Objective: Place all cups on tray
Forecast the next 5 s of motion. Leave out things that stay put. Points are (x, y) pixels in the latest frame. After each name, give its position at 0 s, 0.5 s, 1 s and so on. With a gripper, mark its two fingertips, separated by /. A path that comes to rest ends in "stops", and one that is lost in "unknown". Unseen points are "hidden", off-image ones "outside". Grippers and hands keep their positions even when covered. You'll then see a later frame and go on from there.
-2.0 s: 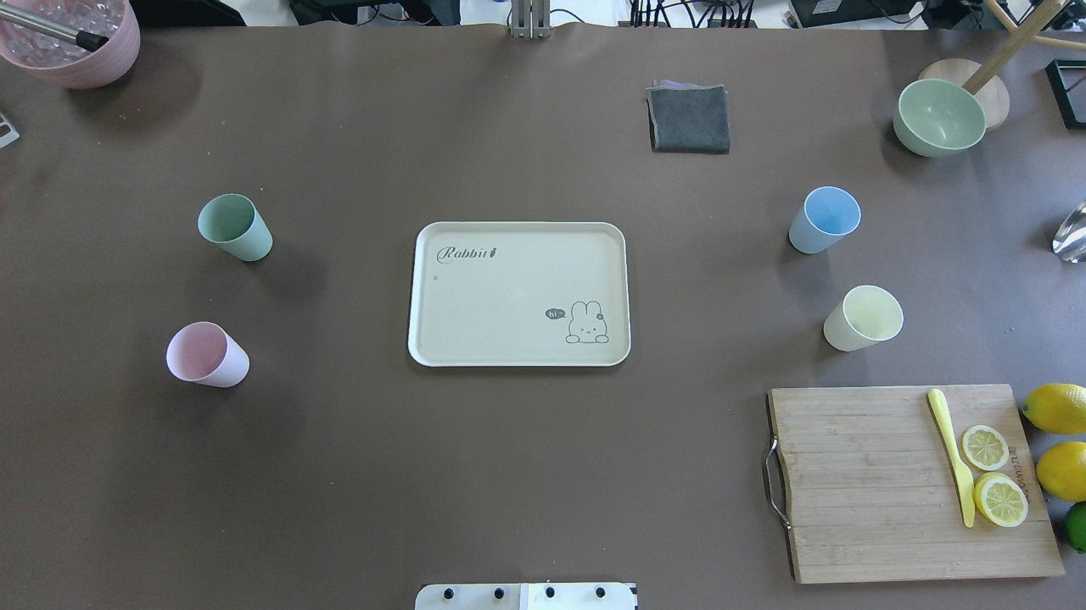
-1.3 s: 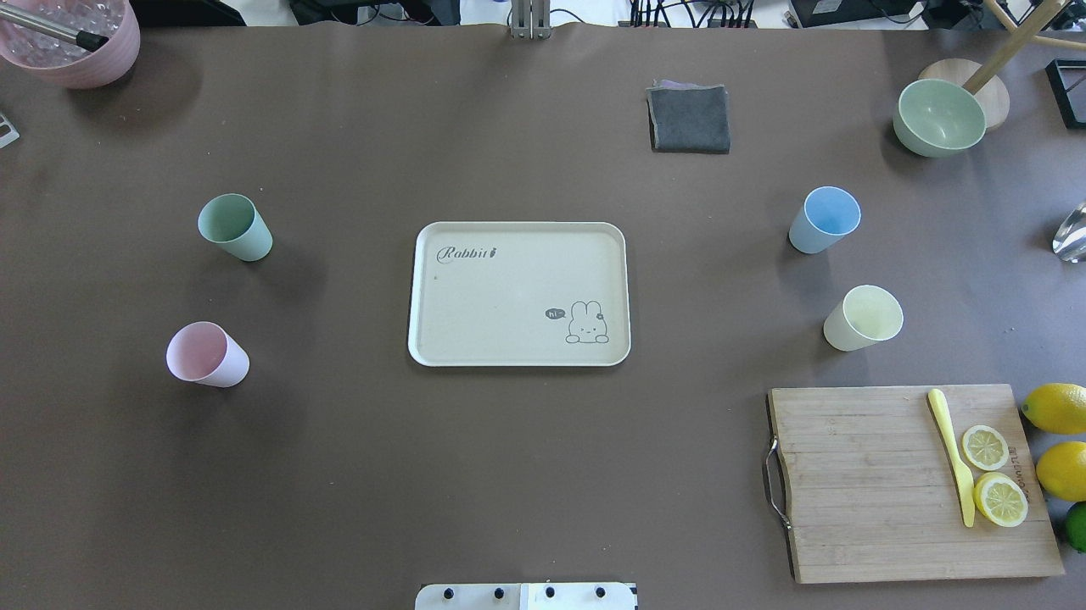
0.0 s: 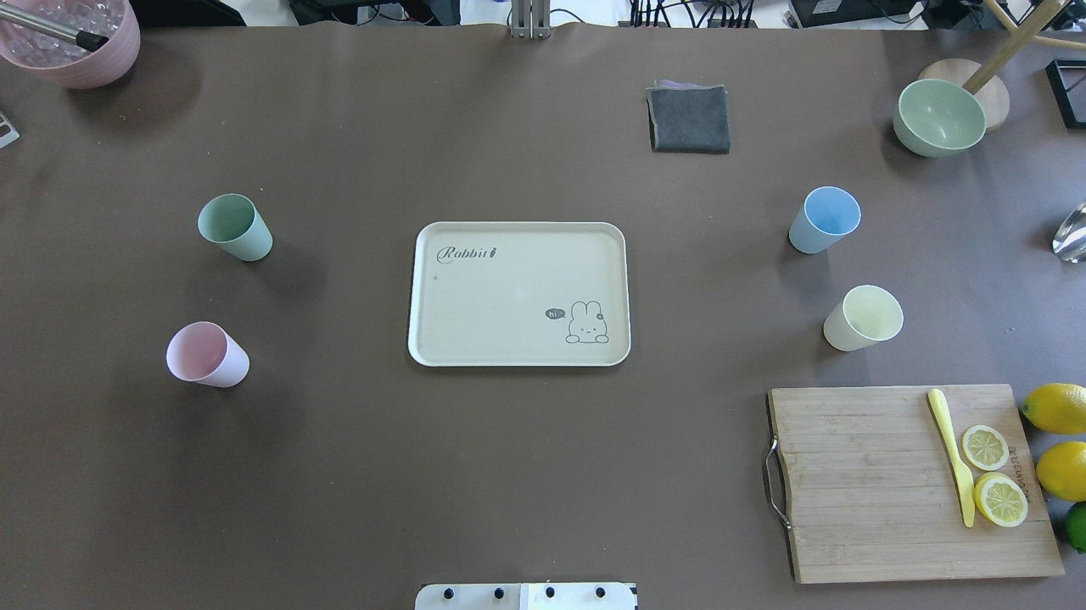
pale yellow cup: (864, 319) (864, 319) (864, 319) (864, 319) (864, 319) (818, 302) (726, 293) (654, 295) (628, 299) (612, 306) (606, 310)
pink cup: (207, 354) (207, 354) (207, 354) (207, 354) (207, 354) (207, 354) (207, 354) (216, 352) (237, 346) (326, 312) (401, 295)
robot's left gripper: outside outside outside outside/(36, 221) outside/(49, 223) (45, 256)/(111, 254) (126, 315)/(181, 317) (156, 337)/(196, 341) (191, 342)/(193, 342) (294, 302)/(296, 302) (392, 284)/(393, 284)
robot's right gripper: outside outside (992, 254)/(1042, 242) (899, 300)/(947, 287) (871, 319)/(908, 309) (841, 299)/(843, 299) (745, 288)/(747, 288) (672, 294)/(673, 294) (650, 297)/(652, 297) (636, 305)/(640, 305) (615, 299)/(659, 298)

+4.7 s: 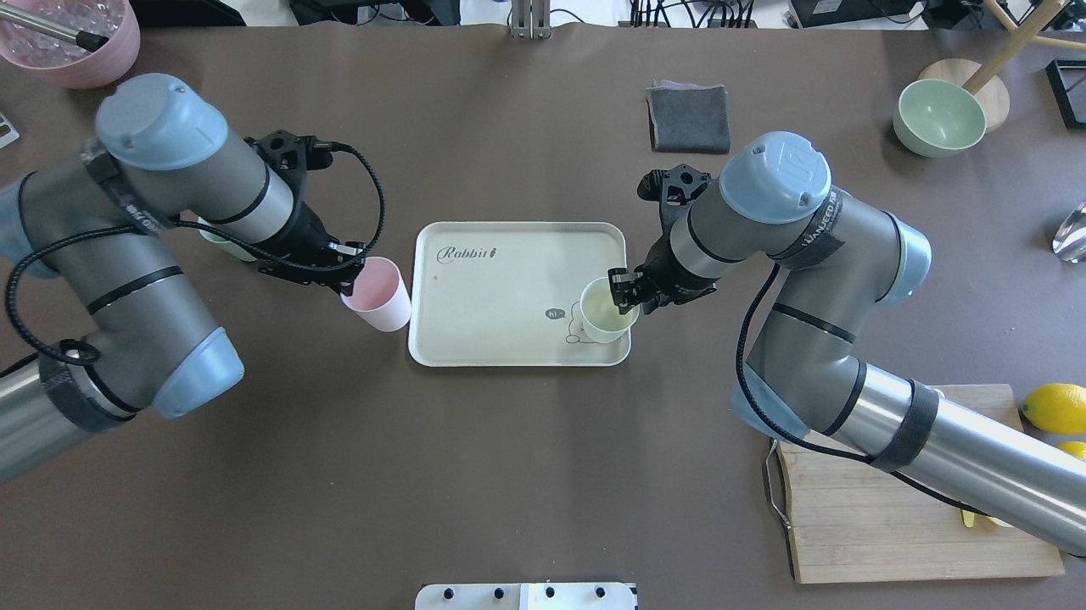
pink cup: (377, 293) (419, 297) (449, 300) stops
blue cup: hidden hidden (825, 220) (825, 220) (825, 220) (786, 206) (674, 213) (592, 251) (587, 255) (583, 258) (580, 261)
green cup: (236, 227) hidden hidden hidden (236, 227) (236, 227) (236, 227) (239, 226) (264, 220) (289, 214) (327, 215)
robot's left gripper: (345, 290)/(346, 290) (413, 285)/(414, 285) (419, 296)/(428, 296) (385, 290)/(449, 286) (365, 273)/(431, 268) (234, 205)/(304, 214) (143, 182)/(210, 199) (150, 198)/(207, 211) (176, 219)/(221, 227) (227, 225)/(233, 226) (317, 210)/(319, 210)
robot's right gripper: (627, 307)/(641, 307) (635, 271)/(695, 273) (761, 212)/(819, 211) (818, 205)/(870, 201) (839, 216)/(862, 214) (815, 201)/(817, 201) (688, 212)/(690, 212) (614, 258)/(616, 258) (598, 253)/(622, 254) (623, 208)/(685, 215) (696, 172)/(758, 181)

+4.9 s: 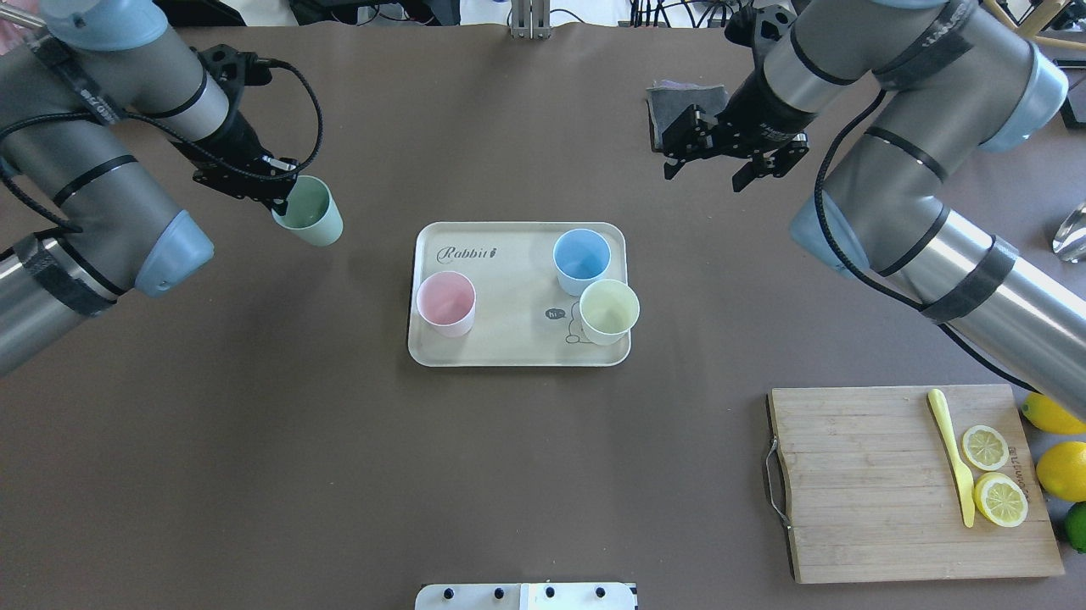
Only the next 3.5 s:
green cup: (307, 210) (375, 226) (444, 241) (463, 246) stops
robot's left gripper: (285, 210)/(286, 210) (396, 226)/(398, 226) (432, 246)/(434, 246) (382, 218)/(426, 214) (226, 179)/(297, 182) (15, 123)/(93, 143) outside outside
robot's right gripper: (670, 178)/(733, 187) (755, 180)/(817, 185) (792, 194)/(854, 195) (803, 195)/(865, 195) (858, 196)/(920, 192) (948, 208)/(1009, 198) (1027, 221)/outside (1071, 225)/outside

